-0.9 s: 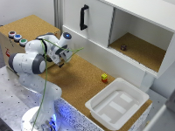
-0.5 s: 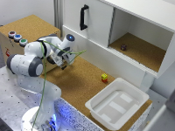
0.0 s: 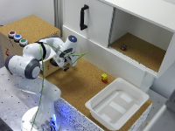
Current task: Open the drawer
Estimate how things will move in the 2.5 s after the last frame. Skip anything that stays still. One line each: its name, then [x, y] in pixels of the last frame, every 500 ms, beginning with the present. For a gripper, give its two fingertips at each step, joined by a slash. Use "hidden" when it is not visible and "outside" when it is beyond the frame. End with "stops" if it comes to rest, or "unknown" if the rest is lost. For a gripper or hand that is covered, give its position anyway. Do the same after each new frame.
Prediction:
gripper: [68, 61]/[66, 60] [69, 62]/[66, 59] [70, 59]/[63, 53] [69, 53]/[62, 48] [71, 52]/[64, 48] [77, 57]/[71, 52]

